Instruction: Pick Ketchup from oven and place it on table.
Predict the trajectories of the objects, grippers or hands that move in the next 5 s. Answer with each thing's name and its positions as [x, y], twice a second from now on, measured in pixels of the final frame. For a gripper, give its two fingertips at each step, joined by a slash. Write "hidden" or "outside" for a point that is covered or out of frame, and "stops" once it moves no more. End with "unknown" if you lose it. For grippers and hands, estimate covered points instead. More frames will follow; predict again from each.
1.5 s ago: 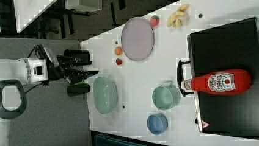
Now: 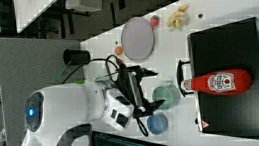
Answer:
red ketchup bottle: [219, 82] [219, 82] [219, 82] [216, 82] [198, 78] [121, 63] [109, 76] [131, 81] [148, 84] [153, 85] [154, 85]
black robot gripper: [158, 74]/[165, 100] [184, 71]/[188, 98] [211, 69]/[212, 96] [223, 68]/[221, 94] [203, 67]/[202, 89] [119, 53]/[124, 70] [105, 69]/[112, 78] [128, 74]/[135, 84] [143, 74]/[151, 85] [146, 70]/[155, 82] [124, 66]/[134, 79]

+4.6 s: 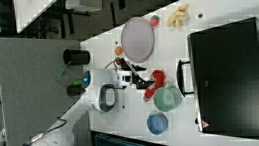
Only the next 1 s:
black robot gripper: [146, 69]/[155, 81] [121, 66]/[131, 79] [96, 62]/[107, 77]

